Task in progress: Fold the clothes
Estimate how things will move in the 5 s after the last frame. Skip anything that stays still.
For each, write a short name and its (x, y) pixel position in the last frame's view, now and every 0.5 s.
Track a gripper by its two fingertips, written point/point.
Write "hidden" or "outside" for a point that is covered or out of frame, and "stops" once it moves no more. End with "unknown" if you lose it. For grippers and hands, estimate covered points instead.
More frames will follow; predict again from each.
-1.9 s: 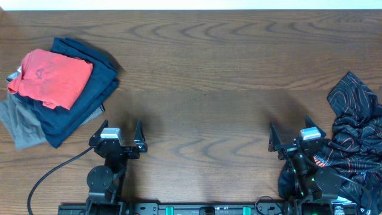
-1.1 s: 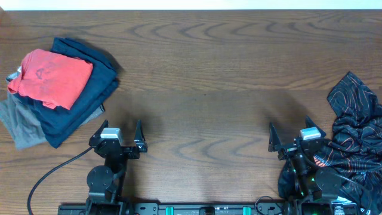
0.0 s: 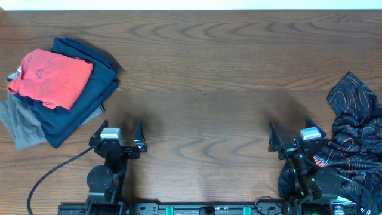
black patterned jersey: (344, 149) (344, 149) (344, 149) (343, 148) (336, 144) (325, 137) (307, 125) (307, 125) (307, 125) (306, 125) (285, 117)
robot's left gripper: (108, 121)/(139, 120) (114, 124)/(143, 123) (115, 125)/(145, 122) (119, 126)/(148, 122) (119, 125)/(148, 122) (119, 113)/(148, 110) (119, 108)/(148, 105) (147, 106)/(174, 108) (204, 117)/(228, 122) (228, 114)/(237, 114) (195, 74)/(195, 74)
robot's right gripper: (271, 123)/(303, 117) (272, 125)/(302, 122) (283, 125)/(315, 129) (287, 138)/(314, 146) (296, 141)/(296, 141) (242, 77)/(242, 77) (208, 79)/(229, 72) (282, 103)/(312, 111) (292, 112)/(322, 123) stops

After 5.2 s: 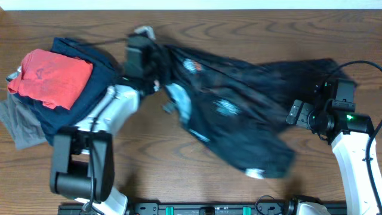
black patterned jersey: (246, 102) (217, 92) (215, 91) (213, 92) (202, 96) (197, 100) (197, 100) (198, 99) (211, 97) (228, 90) (224, 82)
robot's left gripper: (160, 50)/(165, 47) (152, 126)/(175, 112) (177, 145)/(201, 135) (193, 141)/(199, 139) (154, 143)/(154, 142) (139, 141)/(140, 141) (139, 142)/(140, 141) (139, 141)/(140, 141) (132, 100)/(132, 100) (97, 70)/(98, 69) (118, 41)/(119, 41)
robot's right gripper: (291, 112)/(320, 123) (291, 112)/(320, 123) (290, 113)/(320, 123) (290, 113)/(320, 124) (290, 114)/(319, 125) (286, 118)/(307, 132) (296, 114)/(310, 127) (304, 117)/(304, 117) (335, 95)/(335, 95) outside (357, 63)/(357, 63)

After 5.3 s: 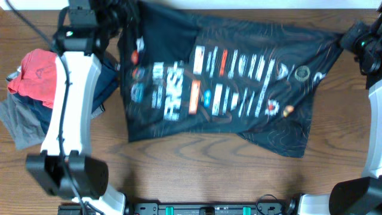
black patterned jersey: (221, 78) (256, 21) (266, 30) (271, 56) (275, 76) (275, 76) (274, 77) (261, 84) (250, 93) (250, 92) (252, 88)
robot's left gripper: outside outside (156, 75)/(156, 74) (177, 108)/(192, 107) (191, 103)/(209, 103) (208, 102)/(225, 103) (217, 107)/(218, 107) (170, 113)/(171, 113) (160, 139)/(161, 139) (168, 107)/(169, 107) (177, 90)/(178, 90)
robot's right gripper: (358, 30)/(358, 30) outside (370, 93)/(370, 93) (359, 120)/(359, 120) (359, 121)/(359, 121) (359, 120)/(359, 120) (358, 120)/(358, 120) (359, 130)/(359, 130) (362, 143)/(362, 143) (357, 130)/(357, 130) (351, 119)/(351, 119)

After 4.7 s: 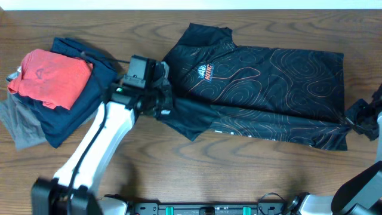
black patterned jersey: (252, 88) (252, 87) (253, 86) (253, 85) (253, 85) (253, 85) (253, 85) (253, 85) (252, 85) (252, 91) (251, 103)
robot's left gripper: (173, 96)/(174, 96) (175, 88)/(176, 88) (169, 81)/(181, 80) (174, 102)/(188, 101) (191, 110)/(206, 114) (201, 114)/(202, 114) (209, 85)/(212, 86) (163, 82)/(179, 84) (144, 93)/(162, 90) (151, 107)/(163, 104) (154, 126)/(155, 126)
robot's right gripper: (354, 125)/(354, 125) (350, 114)/(351, 114) (344, 108)/(354, 118) (326, 132)/(332, 139) (326, 136)/(332, 142) (326, 136)/(332, 142) (326, 136)/(332, 143) (322, 134)/(331, 143) (333, 123)/(344, 135) (334, 135)/(343, 145) (345, 153)/(345, 153)

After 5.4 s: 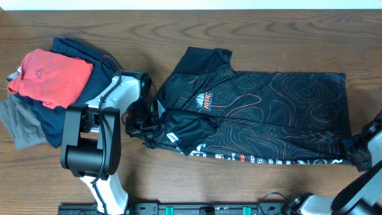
robot's left gripper: (150, 142)/(150, 142) (144, 131)/(154, 128) (145, 123)/(156, 121) (145, 123)/(156, 121) (146, 116)/(157, 114) (152, 89)/(168, 88) (167, 59)/(186, 62) (175, 50)/(193, 53) (193, 55)/(205, 58) (194, 61)/(195, 61) (186, 60)/(187, 60)
robot's right gripper: (355, 157)/(357, 161) (355, 141)/(360, 150) (340, 140)/(342, 145) (340, 141)/(340, 141) (345, 119)/(345, 120) (335, 119)/(342, 128) (319, 114)/(329, 124) (309, 112)/(321, 121) (308, 111)/(319, 120) (312, 113)/(324, 121) (330, 79)/(346, 89)

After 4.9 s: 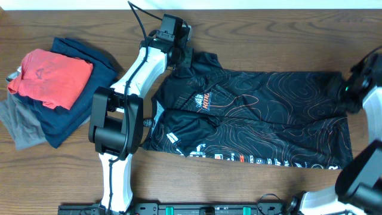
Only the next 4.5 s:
black patterned jersey: (251, 115) (251, 115) (251, 115) (251, 115) (250, 116) (248, 128) (248, 136) stops
robot's left gripper: (186, 58)/(187, 58) (185, 64)/(186, 64) (186, 65)/(187, 65) (188, 66)/(189, 66) (181, 66)/(181, 66) (171, 89)/(171, 89) (166, 111)/(166, 110) (172, 126)/(174, 126) stops
robot's right gripper: (324, 90)/(339, 100) (330, 75)/(345, 86) (332, 70)/(346, 83) (338, 76)/(338, 76) (343, 83)/(343, 83) (351, 109)/(351, 109) (357, 122)/(358, 123) (356, 124)/(363, 129) (333, 122)/(345, 131) (328, 125)/(337, 131)

